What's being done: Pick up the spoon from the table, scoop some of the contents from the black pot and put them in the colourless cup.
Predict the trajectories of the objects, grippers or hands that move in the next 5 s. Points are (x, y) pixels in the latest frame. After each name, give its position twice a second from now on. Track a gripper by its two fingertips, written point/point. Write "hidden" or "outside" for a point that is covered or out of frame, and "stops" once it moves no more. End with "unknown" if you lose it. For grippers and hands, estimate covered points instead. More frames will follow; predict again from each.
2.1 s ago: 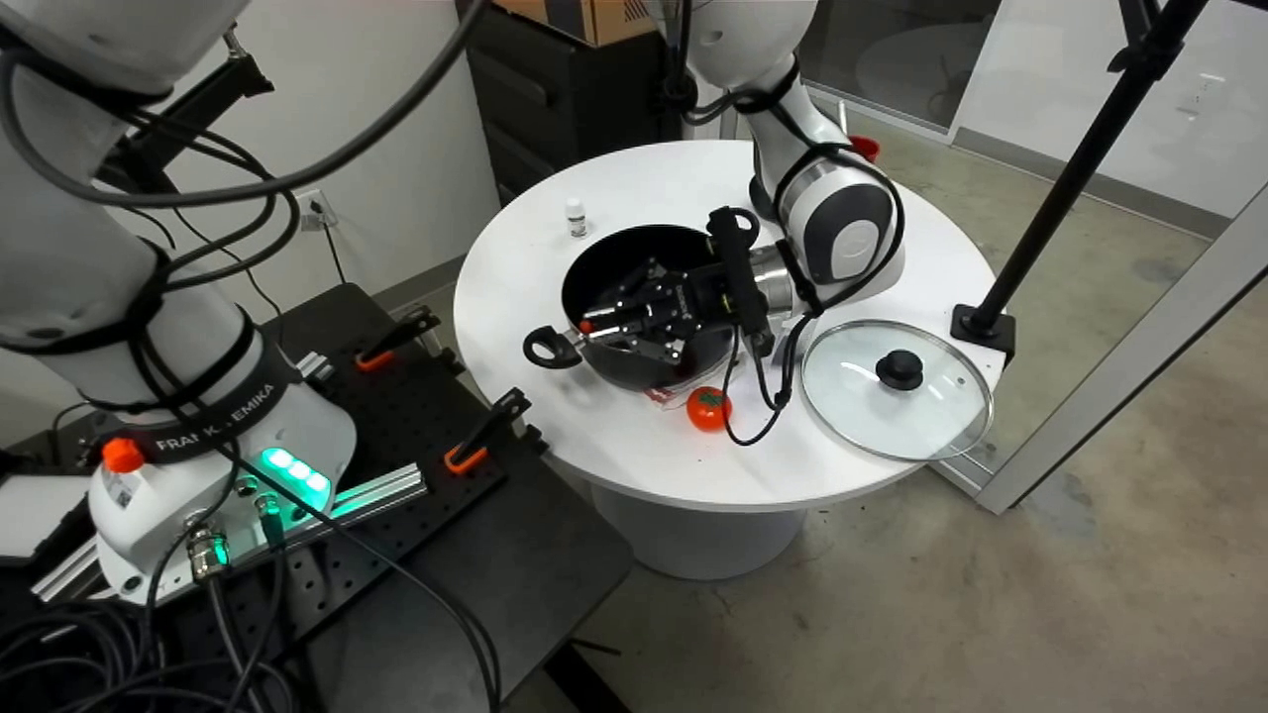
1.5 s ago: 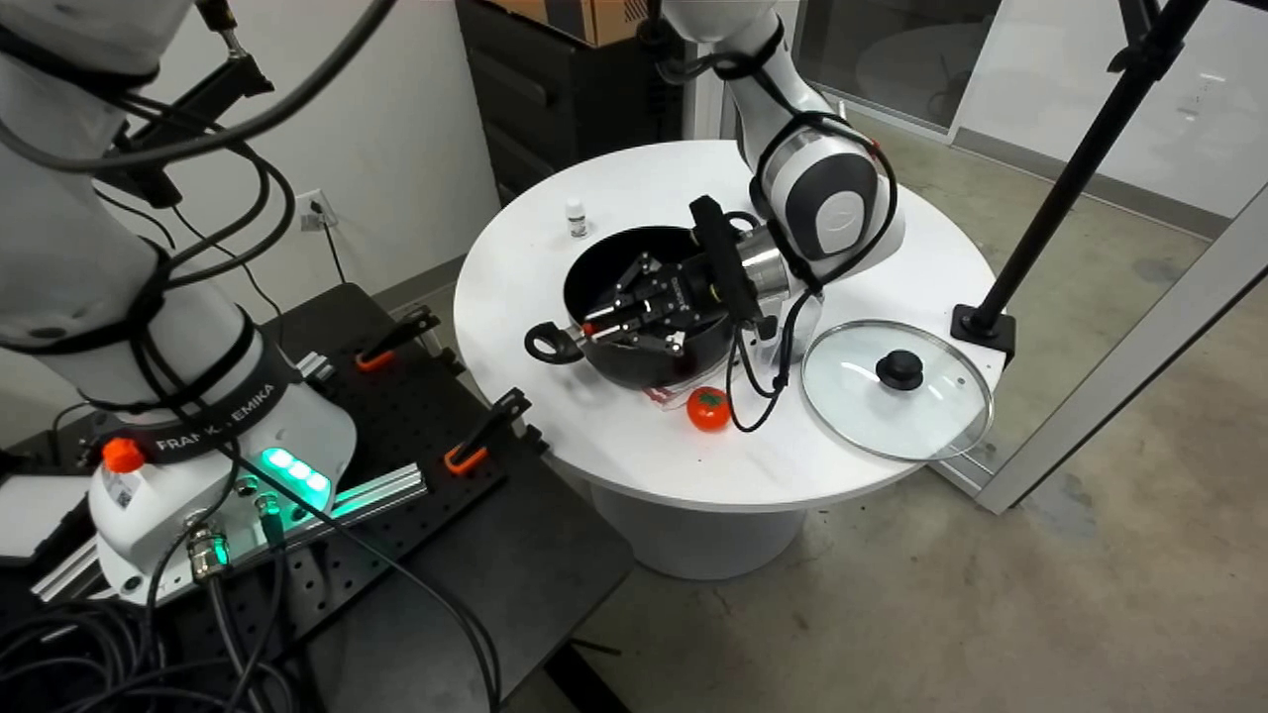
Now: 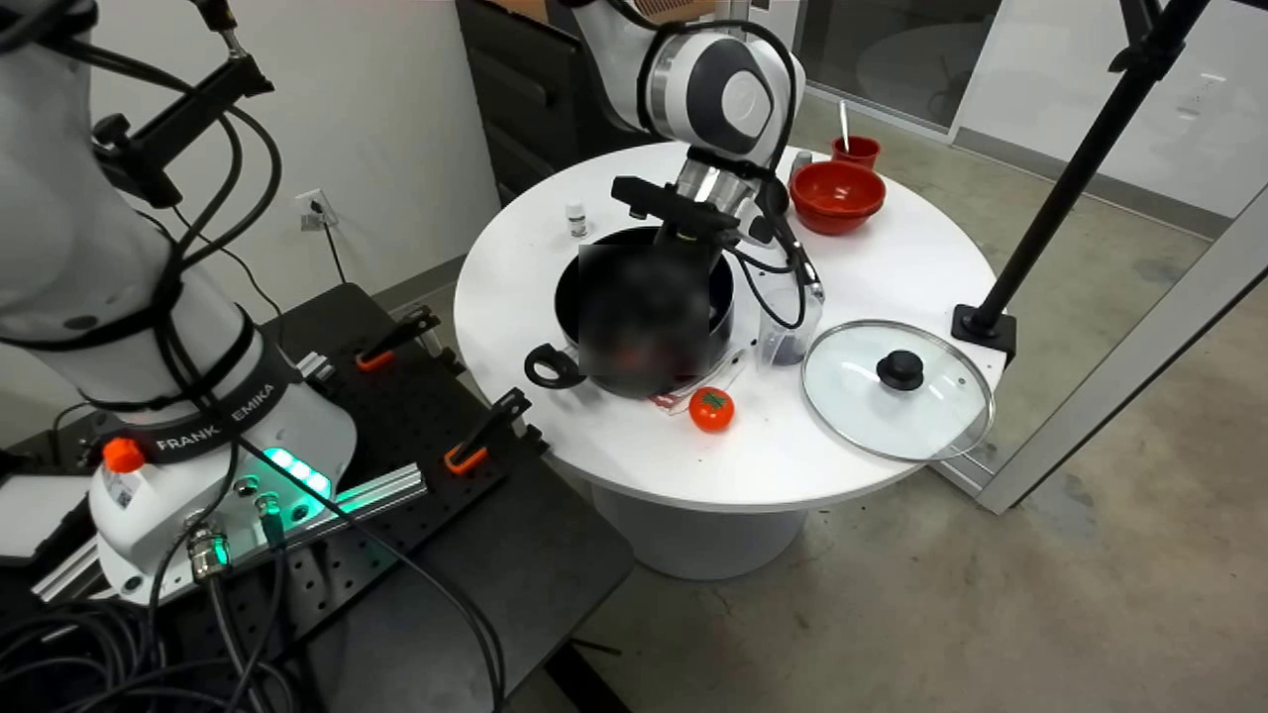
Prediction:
red-handled metal spoon: (646, 341) (645, 339) (646, 331) (652, 311) (655, 289) (661, 267) (682, 268) (704, 269) (726, 271) (733, 279) (737, 289)
small portion of dark beans: (662, 325) (662, 322) (666, 312) (676, 291) (684, 266) (692, 243) (717, 243) (741, 246) (764, 249) (770, 263) (773, 279)
gripper: (642, 364)/(631, 357) (645, 361)/(633, 356) (645, 353)/(634, 348) (642, 345)/(630, 341) (639, 309)/(626, 304) (640, 288)/(627, 283) (659, 299)/(647, 291) (682, 300)/(669, 291) (698, 295)/(686, 286) (693, 305)/(682, 297) (692, 307)/(682, 299)

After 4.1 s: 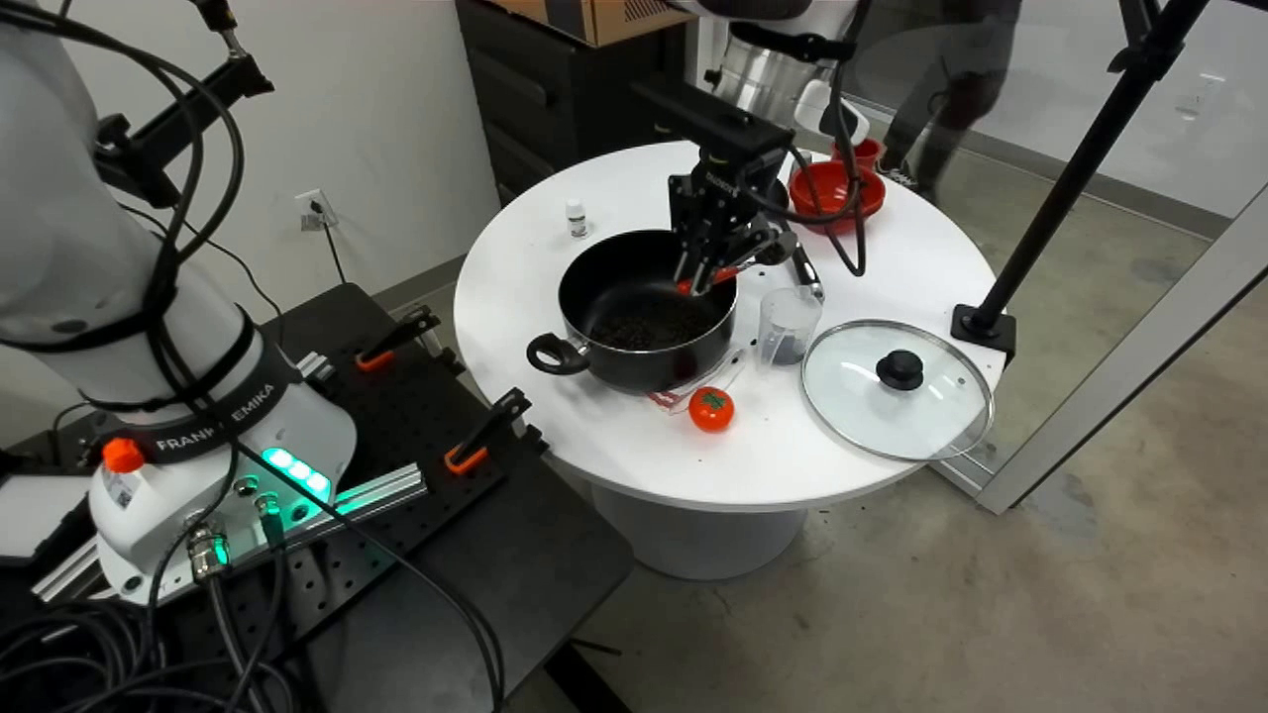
red-handled metal spoon: (729, 271) (733, 281) (738, 290) (743, 297) (746, 296) (739, 293) (735, 293) (738, 295) (744, 287) (740, 279) (735, 275)
small portion of dark beans: (767, 250) (770, 265) (774, 281) (778, 294) (778, 297) (770, 298) (764, 301) (766, 306) (772, 304) (770, 302) (777, 326)
gripper: (697, 296)/(685, 287) (692, 306)/(681, 298) (693, 307)/(683, 298) (708, 308)/(699, 299) (715, 303)/(705, 293) (709, 297)/(700, 287) (701, 287)/(692, 278) (709, 287)/(699, 277) (718, 279)/(709, 268) (714, 268)/(705, 256) (710, 259)/(702, 248)

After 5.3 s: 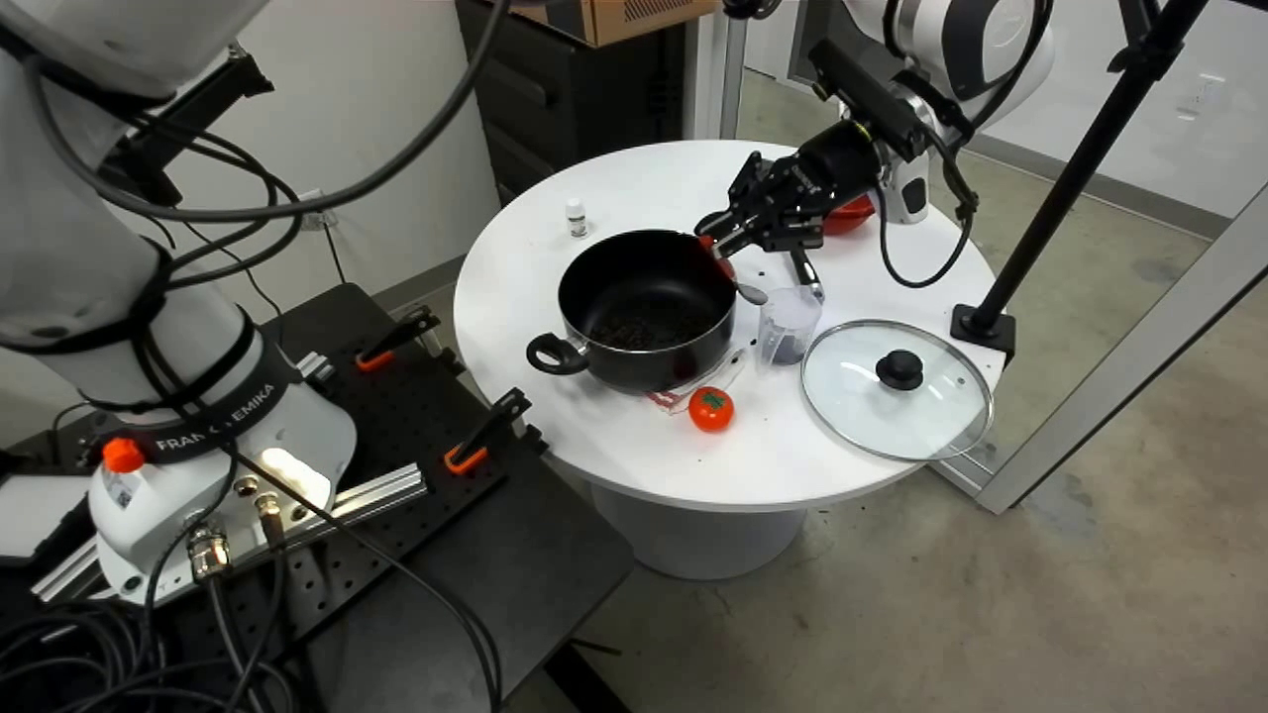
red-handled metal spoon: (733, 273) (771, 240) (794, 193) (745, 154) (658, 146) (567, 173) (517, 228) (506, 271) (525, 331) (542, 373) (543, 376)
gripper: (711, 258)/(703, 246) (738, 257)/(729, 246) (769, 200)/(757, 192) (731, 170)/(717, 166) (651, 160)/(637, 159) (540, 206)/(527, 204) (483, 281)/(470, 281) (501, 309)/(488, 309) (514, 369)/(502, 368) (528, 397)/(491, 390) (536, 398)/(475, 386)

